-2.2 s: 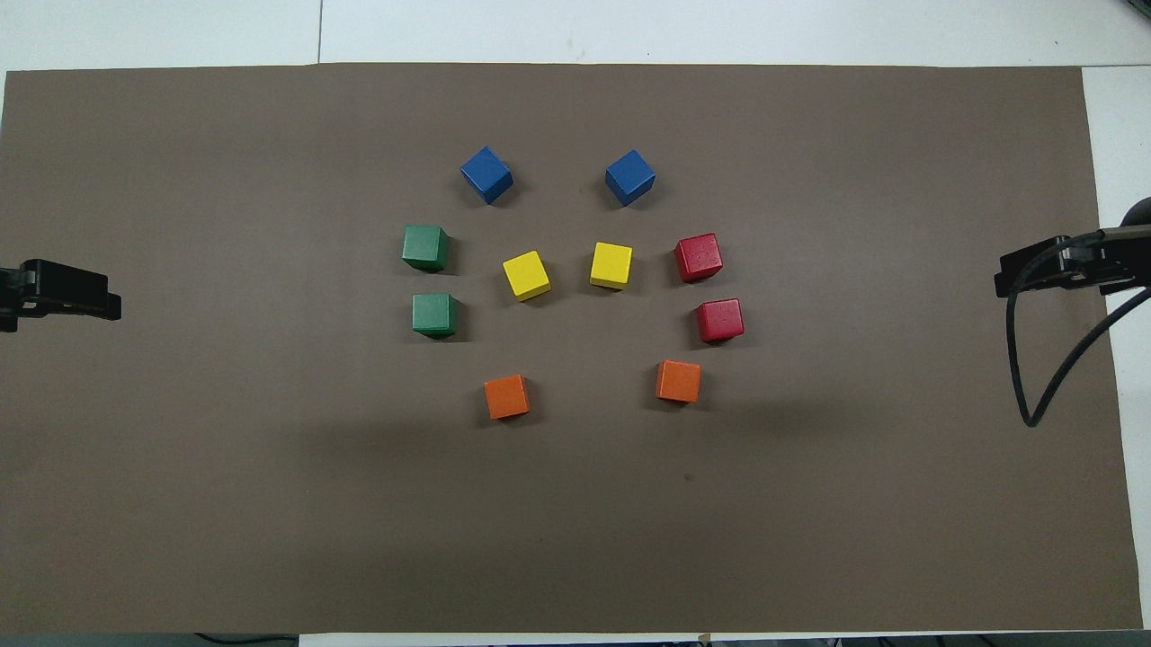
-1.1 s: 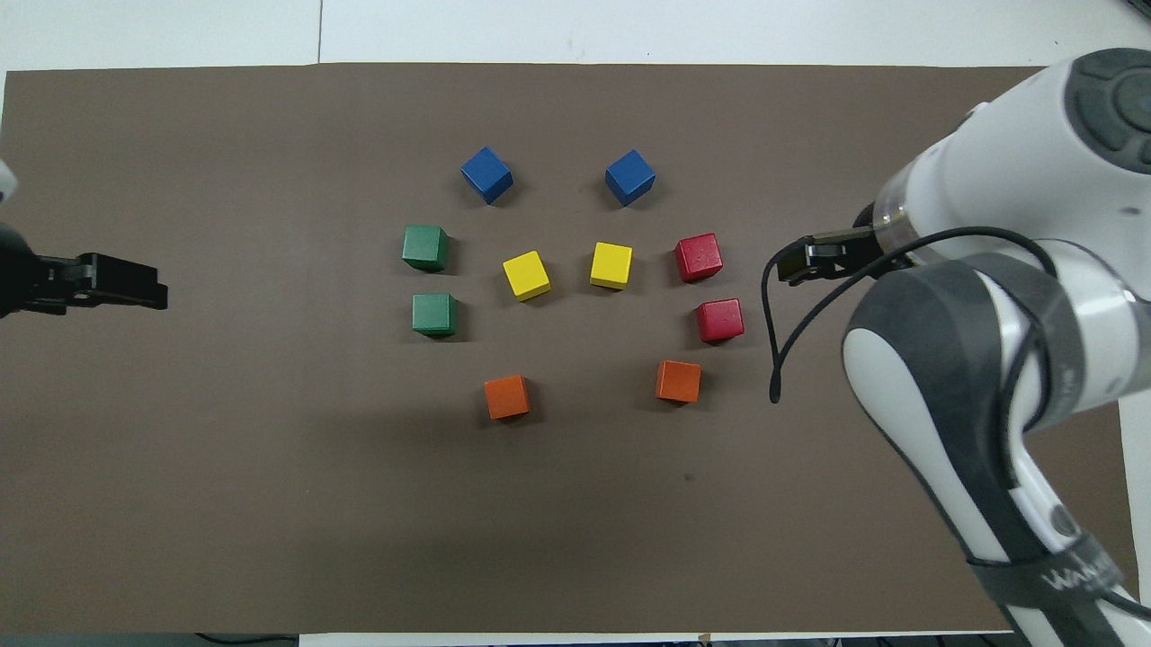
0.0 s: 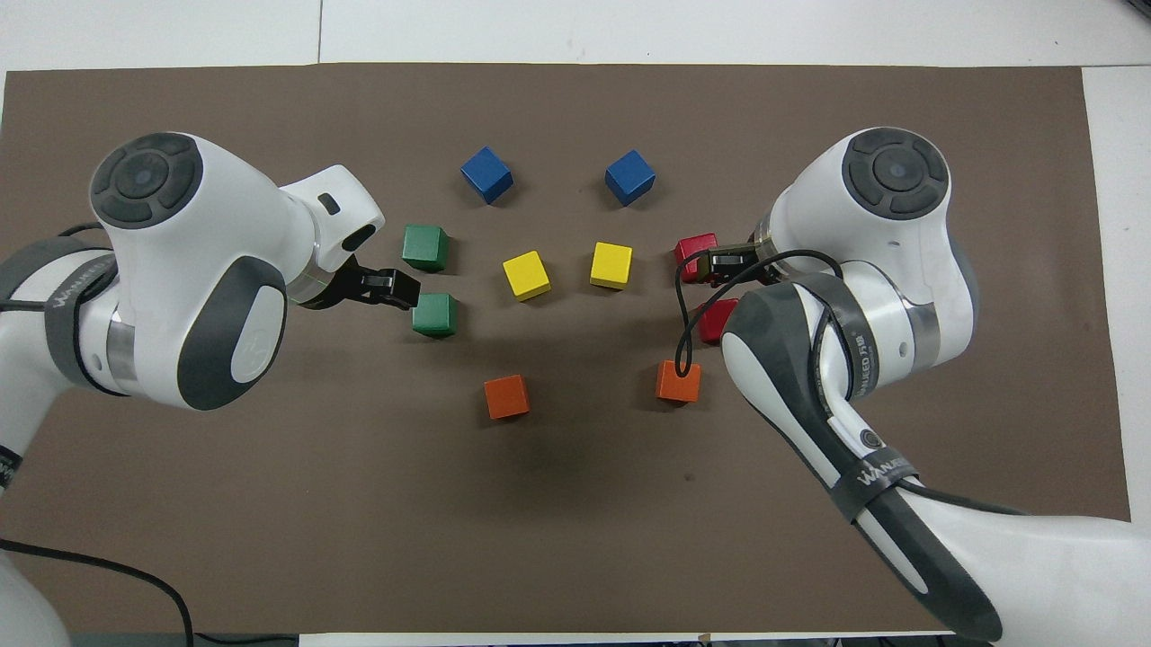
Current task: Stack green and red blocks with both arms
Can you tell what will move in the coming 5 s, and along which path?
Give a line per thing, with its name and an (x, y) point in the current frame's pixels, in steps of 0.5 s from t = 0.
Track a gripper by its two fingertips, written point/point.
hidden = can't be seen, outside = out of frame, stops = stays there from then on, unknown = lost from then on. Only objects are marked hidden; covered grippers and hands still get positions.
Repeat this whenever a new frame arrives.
green block: (432, 315) (432, 315) (432, 315) (432, 315) (437, 316) (373, 296) (107, 325) (102, 362) (136, 365) (152, 361) (164, 357)
red block: (719, 320) (719, 320) (719, 320) (719, 320) (719, 320) (719, 320) (754, 299) (890, 277) stops
robot's left gripper: (401, 296)/(330, 290) (425, 290)/(357, 286) (462, 297)/(399, 295) (463, 306)/(403, 307) (456, 311)/(421, 312) (403, 293)/(365, 296) (142, 320)/(97, 321) (116, 362)/(76, 361) (160, 363)/(123, 361) (175, 355)/(139, 353) (182, 355)/(147, 353)
robot's right gripper: (780, 275)/(715, 277) (761, 276)/(701, 289) (757, 284)/(698, 298) (757, 300)/(698, 309) (757, 306)/(699, 315) (741, 308)/(700, 314) (766, 296)/(730, 300) (924, 265)/(887, 269) (910, 263)/(875, 268) (910, 270)/(874, 274) (928, 269)/(866, 276)

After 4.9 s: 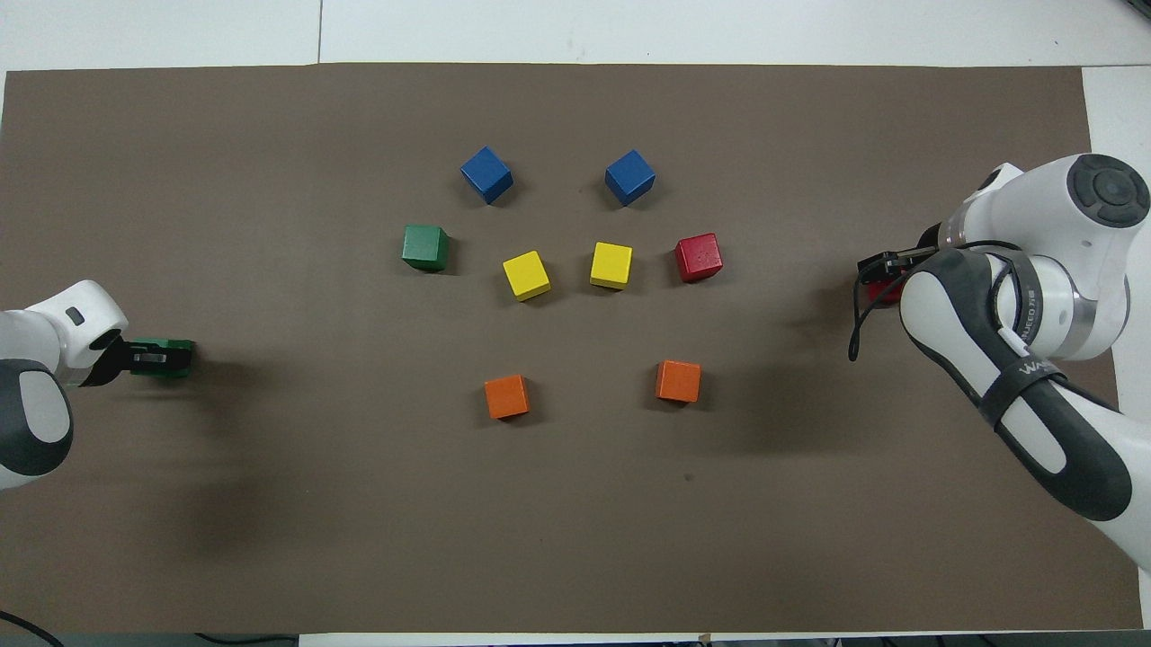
green block: (424, 246) (424, 246) (424, 246) (424, 246) (424, 246) (424, 246) (424, 246) (389, 241) (259, 248) (109, 305) (121, 333)
red block: (698, 257) (698, 257) (698, 257) hidden hidden hidden hidden (698, 257) hidden (917, 235) (955, 254)
robot's left gripper: (182, 355)/(147, 353) (183, 354)/(141, 352) (154, 298)/(86, 293) (338, 238)/(266, 232) (432, 235)/(369, 226) (447, 237)/(386, 228) (453, 248)/(401, 240) (425, 243)/(390, 237) (253, 248)/(209, 244) (125, 310)/(82, 308) (139, 335)/(99, 333)
robot's right gripper: (926, 269)/(866, 275) (952, 247)/(881, 254) (821, 219)/(751, 226) (735, 220)/(671, 228) (726, 223)/(666, 234) (733, 233)/(675, 249) (732, 239)/(676, 255) (726, 243)/(675, 257) (751, 238)/(715, 246) (938, 227)/(894, 226) (979, 249)/(937, 244)

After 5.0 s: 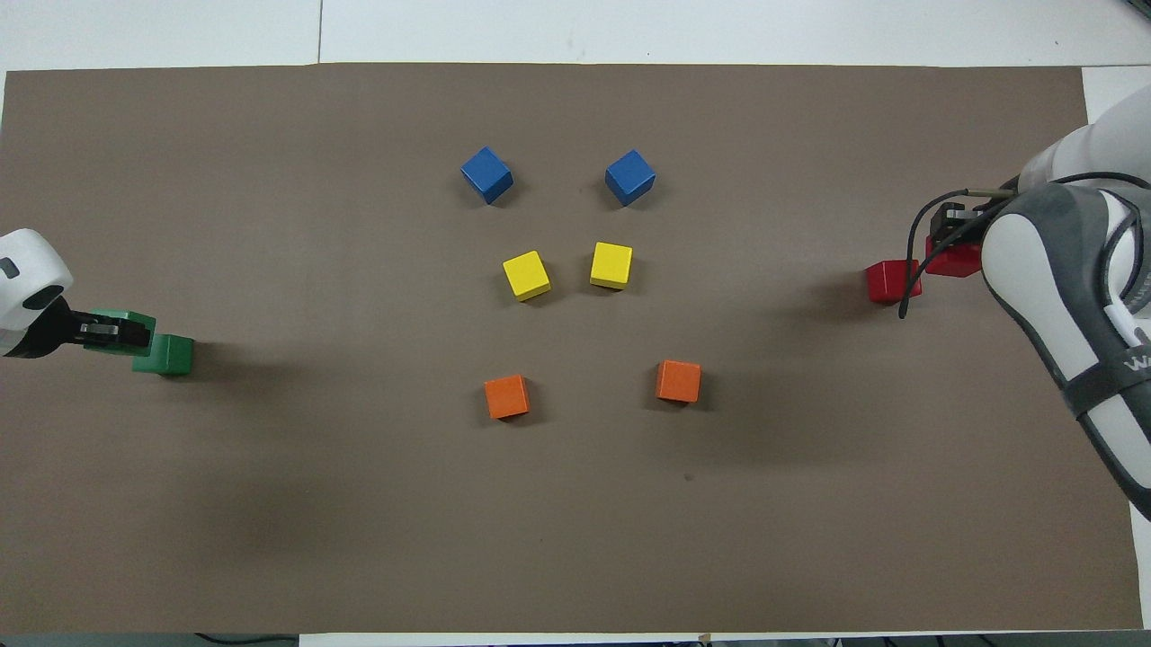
red block: (955, 253) (932, 265) (918, 269) (901, 277) stops
robot's left gripper: (139, 335)/(99, 332) (149, 338)/(111, 338) (151, 344)/(114, 345) (152, 343)/(113, 344) (157, 343)/(92, 342) (46, 293)/outside (57, 259)/outside (69, 285)/outside (82, 289)/outside (64, 286)/outside (69, 303)/outside
robot's right gripper: (979, 249)/(937, 244) (957, 260)/(916, 261) (949, 258)/(909, 260) (920, 262)/(881, 265) (927, 265)/(888, 269) stops

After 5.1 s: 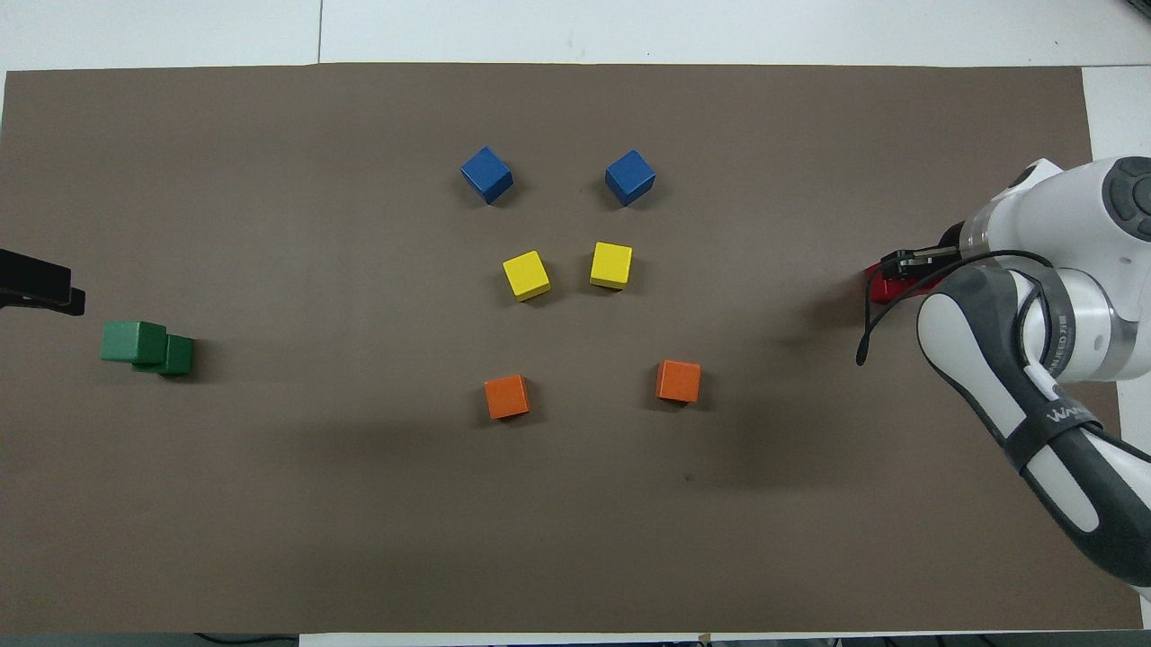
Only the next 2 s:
robot's right gripper: (938, 268)/(890, 271) (952, 271)/(884, 275) (1019, 272)/(938, 277) (1093, 306)/(995, 313) (1081, 291)/(987, 298)

